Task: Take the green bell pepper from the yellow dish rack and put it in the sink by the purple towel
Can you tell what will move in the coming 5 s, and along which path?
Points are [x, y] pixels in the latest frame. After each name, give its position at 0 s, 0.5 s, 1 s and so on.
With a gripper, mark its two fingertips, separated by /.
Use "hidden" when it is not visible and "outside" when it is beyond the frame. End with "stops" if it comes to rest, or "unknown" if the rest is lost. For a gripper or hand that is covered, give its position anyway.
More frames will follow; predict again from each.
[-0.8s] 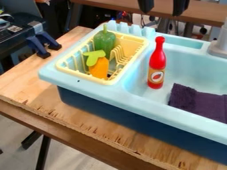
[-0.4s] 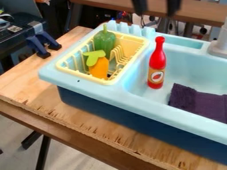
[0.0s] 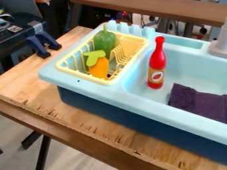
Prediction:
green bell pepper: [105, 43] [105, 43] [105, 43] [105, 43] [105, 43] [105, 43] [105, 36] [120, 11] [177, 16] [208, 41] [202, 60]
black robot gripper: outside [104, 5]/[127, 7] [101, 13]/[123, 16] [92, 25]/[113, 28] [92, 32]/[109, 35] [99, 32]/[107, 34] [102, 24]/[107, 25] outside [198, 6]/[205, 7] [204, 26]/[211, 27] [199, 49]/[205, 50]

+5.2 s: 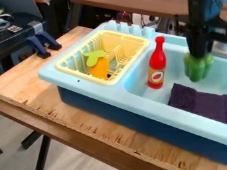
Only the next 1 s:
green bell pepper: [198, 66] [199, 75] [197, 75]
black robot gripper: [195, 57]/[201, 58] [195, 66]/[201, 67] [182, 59]/[207, 61]

